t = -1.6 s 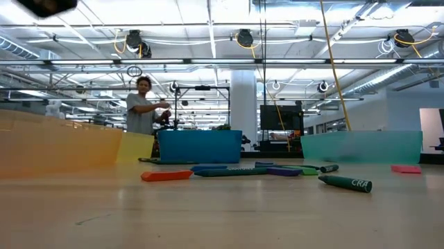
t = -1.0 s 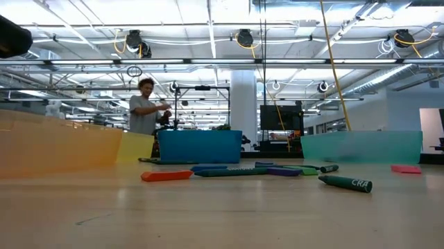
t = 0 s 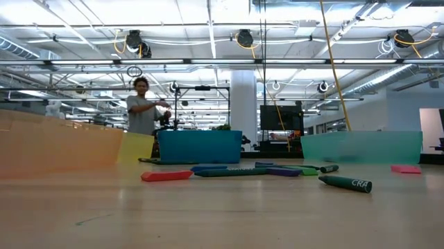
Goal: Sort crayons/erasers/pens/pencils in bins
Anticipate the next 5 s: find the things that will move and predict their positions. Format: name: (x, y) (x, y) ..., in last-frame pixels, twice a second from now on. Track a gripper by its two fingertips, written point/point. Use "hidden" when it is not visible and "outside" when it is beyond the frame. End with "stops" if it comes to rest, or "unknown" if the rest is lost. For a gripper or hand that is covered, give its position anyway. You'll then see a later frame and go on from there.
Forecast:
dark green crayon: (231, 172) (231, 172) (231, 172) (231, 172) (231, 172) (231, 172) (231, 172) (230, 172) (212, 122) (195, 68) (198, 55)
robot's left gripper: outside outside outside (10, 32)/(2, 30) (52, 107)/(51, 107) (51, 154)/(50, 154) (89, 93)/(88, 80) (111, 52)/(112, 40) (126, 26)/(129, 4) (150, 50)/(162, 8) (189, 58)/(204, 13)
robot's right gripper: outside outside outside outside outside (237, 54)/(237, 66) (252, 157)/(245, 154) (265, 182)/(259, 179) (257, 172)/(255, 171) (220, 58)/(219, 58) (224, 57)/(223, 56)

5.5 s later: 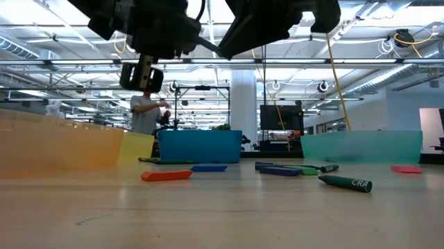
dark green crayon: (201, 42) (147, 68) (104, 89) hidden hidden hidden hidden hidden hidden hidden hidden
blue plastic bin: (200, 147) (200, 147) (200, 147) (200, 147) (200, 147) (200, 147) (200, 137) (201, 127) (203, 147) stops
robot's left gripper: (196, 36)/(198, 28) (185, 32)/(186, 29) (74, 98)/(76, 97) (25, 135)/(29, 135) (11, 144)/(19, 142) (31, 122)/(39, 119) stops
robot's right gripper: (223, 52)/(221, 52) (225, 8)/(218, 6) outside/(243, 3) (244, 21)/(245, 29) (217, 68)/(219, 76) (157, 126)/(171, 124) (164, 158)/(180, 155) (169, 158)/(180, 154) (167, 133)/(178, 132) (138, 104)/(158, 112) (199, 149)/(218, 150)

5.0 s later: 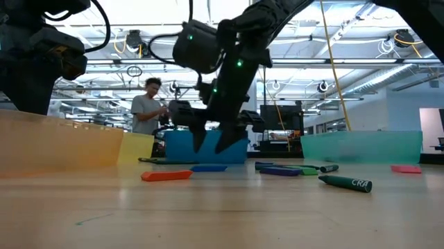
dark green crayon: (177, 163) (177, 163) (177, 163) (177, 163) (179, 163) (180, 153) (184, 100) (192, 66) (198, 59) (154, 68) (44, 91)
dark green crayon: (149, 160) (135, 160) (123, 160) (124, 160) (128, 160) stops
blue plastic bin: (206, 147) (187, 147) (185, 147) (184, 147) (179, 146) (176, 146) stops
robot's left gripper: (33, 122)/(41, 118) (29, 121)/(37, 117) (27, 121)/(33, 117) (37, 121)/(44, 117) (39, 120)/(46, 116) (50, 115)/(57, 109) (106, 27)/(104, 15) (170, 59)/(164, 39) (187, 70)/(185, 58) (166, 66)/(165, 64) (6, 73)/(4, 72)
robot's right gripper: (199, 149)/(218, 150) (165, 142)/(181, 145) (197, 139)/(216, 141) (180, 141)/(193, 143) (177, 166)/(186, 165) (184, 174)/(186, 174) (185, 144)/(186, 144) (206, 58)/(207, 59) (207, 57)/(207, 59) (204, 43)/(207, 52) (220, 40)/(227, 50)

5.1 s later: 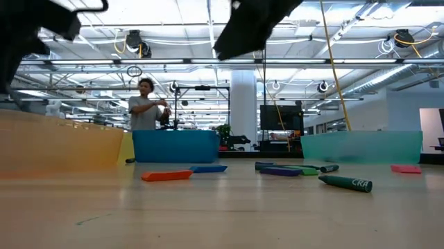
blue plastic bin: (176, 146) (176, 146) (194, 145) (213, 146) (225, 146) (233, 147) stops
robot's left gripper: outside outside (20, 98)/(14, 96) (39, 96)/(38, 94) (41, 96)/(41, 94) (53, 96)/(51, 92) (72, 96)/(80, 90) (145, 83)/(158, 72) (149, 126)/(168, 126) (134, 145)/(155, 148) (131, 148)/(153, 151)
robot's right gripper: (214, 53)/(220, 60) (192, 118)/(198, 120) (225, 138)/(228, 138) (245, 151)/(247, 150) (248, 151)/(248, 151) (261, 151)/(261, 151) (258, 147)/(257, 145) (246, 78)/(249, 78) (253, 31)/(258, 36) (251, 29)/(256, 34) (251, 39)/(256, 43)

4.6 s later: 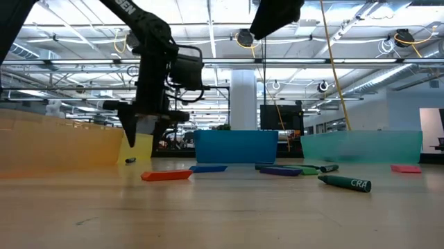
dark green crayon: (130, 160) (130, 160) (130, 160) (136, 160) (142, 160) (146, 160) (146, 160) (148, 160) (112, 122) (66, 75) hidden
robot's left gripper: (132, 147)/(153, 150) (131, 148)/(153, 151) (126, 154)/(149, 157) (132, 164)/(152, 167) (145, 151)/(158, 152) (145, 154)/(159, 154) (140, 166)/(154, 166) (148, 166)/(150, 166) (158, 149)/(159, 149) (69, 75)/(71, 75) outside
robot's right gripper: (251, 32)/(256, 37) (250, 38)/(255, 43) (243, 35)/(248, 40) (241, 32)/(247, 37) (241, 33)/(247, 38) (241, 32)/(247, 37) (242, 32)/(247, 38) (241, 31)/(247, 38) (242, 32)/(247, 38) (254, 23)/(253, 32) outside

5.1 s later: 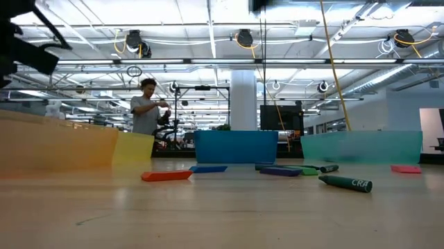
dark green crayon: (330, 168) (330, 168) (331, 168) (331, 168) (300, 121) (256, 50) (256, 51) (235, 54) (123, 79) (42, 114) hidden
robot's left gripper: outside outside (82, 64)/(76, 52) outside (167, 33)/(176, 5) (248, 53)/(259, 19) (254, 50)/(259, 37) (252, 45)/(253, 42) (98, 88)/(100, 87) (35, 124)/(37, 125) (13, 150)/(15, 151)
robot's right gripper: outside/(258, 7) (340, 141)/(326, 136) (342, 156)/(323, 154) (351, 184)/(343, 183) (302, 116)/(300, 116) (258, 51)/(257, 51) (260, 54)/(259, 54) (259, 48)/(253, 45) (257, 15)/(249, 14) (298, 118)/(291, 116) (303, 130)/(292, 126)

